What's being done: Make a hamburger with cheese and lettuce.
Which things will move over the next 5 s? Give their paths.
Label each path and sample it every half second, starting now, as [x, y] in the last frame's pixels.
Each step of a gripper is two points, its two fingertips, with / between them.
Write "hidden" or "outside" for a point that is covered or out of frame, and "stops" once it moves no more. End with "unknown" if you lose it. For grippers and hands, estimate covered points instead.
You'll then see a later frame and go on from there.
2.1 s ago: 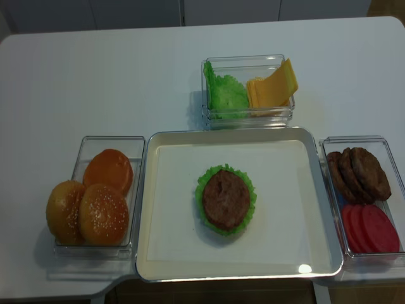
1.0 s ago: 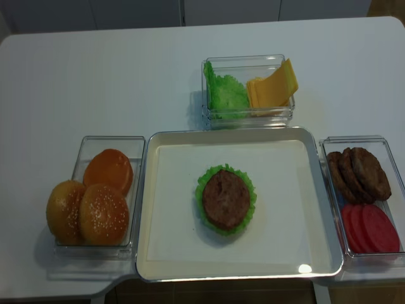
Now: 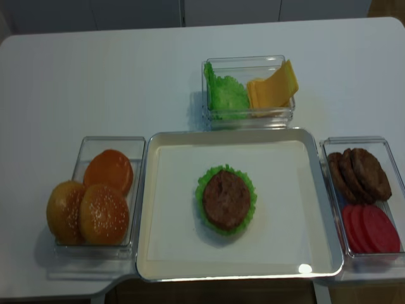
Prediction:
yellow cheese slice: [278, 85] [278, 85] [278, 85] [278, 85] [278, 85] [278, 85] [280, 82] [281, 80] [284, 75] [294, 58] [304, 54]
black robot gripper: outside outside [314, 83]/[339, 91] [294, 80]/[316, 86] [292, 76]/[312, 80] [289, 88]/[304, 93] [291, 83]/[301, 86] [292, 77]/[299, 80] [294, 70]/[297, 71] [301, 50]/[305, 52] [310, 49]/[313, 51]

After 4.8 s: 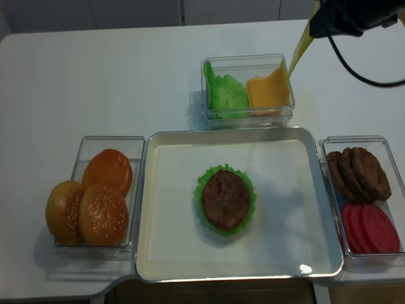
yellow cheese slice: [304, 39] [300, 87] [251, 139] [208, 182] [200, 191] [217, 190] [224, 192] [224, 199] stops
black robot gripper: [310, 35]/[314, 37] [307, 79]/[310, 83] [255, 133]/[258, 135] [211, 175]/[214, 178] [204, 184]/[207, 187] [223, 185]/[226, 188] [232, 184]/[235, 188] [232, 190]/[236, 193] [231, 191]/[234, 194] [234, 190]/[237, 193] [233, 186]/[243, 201]

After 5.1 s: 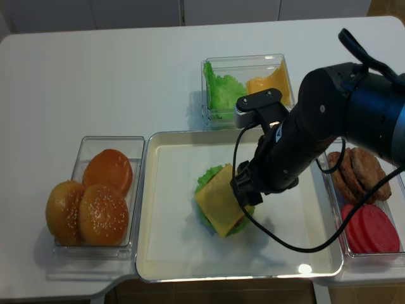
black robot gripper: [232, 186]/[244, 203] [258, 179]/[272, 196] [294, 171]/[310, 187] [364, 153]/[375, 174] outside outside outside outside outside outside outside

